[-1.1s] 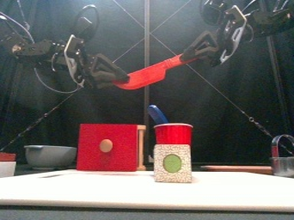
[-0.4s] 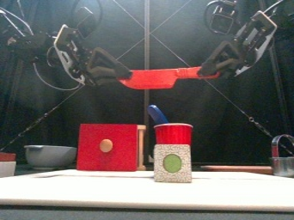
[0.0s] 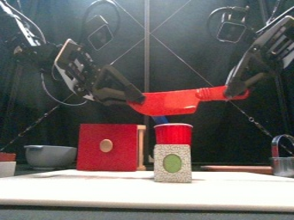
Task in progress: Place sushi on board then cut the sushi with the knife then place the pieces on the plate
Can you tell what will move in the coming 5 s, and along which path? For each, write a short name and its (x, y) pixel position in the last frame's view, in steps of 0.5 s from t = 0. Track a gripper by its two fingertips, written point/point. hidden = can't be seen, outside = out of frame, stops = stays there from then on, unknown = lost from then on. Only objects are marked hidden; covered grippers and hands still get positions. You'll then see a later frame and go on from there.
red plastic knife: (182, 101) (191, 122) (187, 130) (187, 133) (185, 140) (181, 145) (178, 137) (176, 131) (182, 130) (185, 130) (187, 139)
left gripper: (145, 100)/(143, 101) (149, 120)/(147, 121) (143, 130)/(141, 130) (142, 132)/(139, 133) (139, 138)/(137, 139) (136, 143)/(134, 144) (135, 136)/(133, 137) (135, 131)/(133, 131) (136, 130)/(134, 130) (137, 130)/(135, 131) (137, 138)/(135, 139)
right gripper: (228, 96)/(226, 93) (241, 119)/(238, 116) (237, 124)/(234, 121) (237, 130)/(234, 127) (236, 139)/(232, 135) (232, 145)/(228, 141) (227, 136)/(224, 132) (226, 128)/(222, 124) (235, 125)/(231, 122) (241, 126)/(237, 122) (244, 137)/(238, 133)

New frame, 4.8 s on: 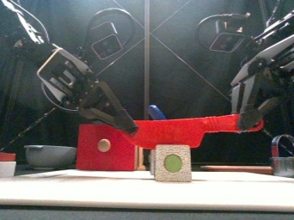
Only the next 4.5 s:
red plastic knife: (186, 131) (188, 150) (188, 144) (191, 118) (194, 124) (195, 127) (196, 127) (199, 144) (200, 144) (219, 126)
left gripper: (137, 131)/(136, 131) (136, 149)/(135, 149) (136, 142)/(134, 142) (136, 114)/(134, 115) (136, 120)/(134, 121) (137, 123)/(135, 124) (137, 123)/(135, 124) (136, 140)/(134, 141) (135, 140)/(133, 140) (141, 90)/(141, 101)
right gripper: (243, 129)/(237, 125) (245, 149)/(239, 145) (244, 144)/(239, 139) (252, 119)/(245, 115) (259, 125)/(252, 121) (261, 129)/(254, 125) (262, 131)/(255, 126) (267, 145)/(259, 140) (269, 147)/(261, 142) (282, 121)/(273, 116)

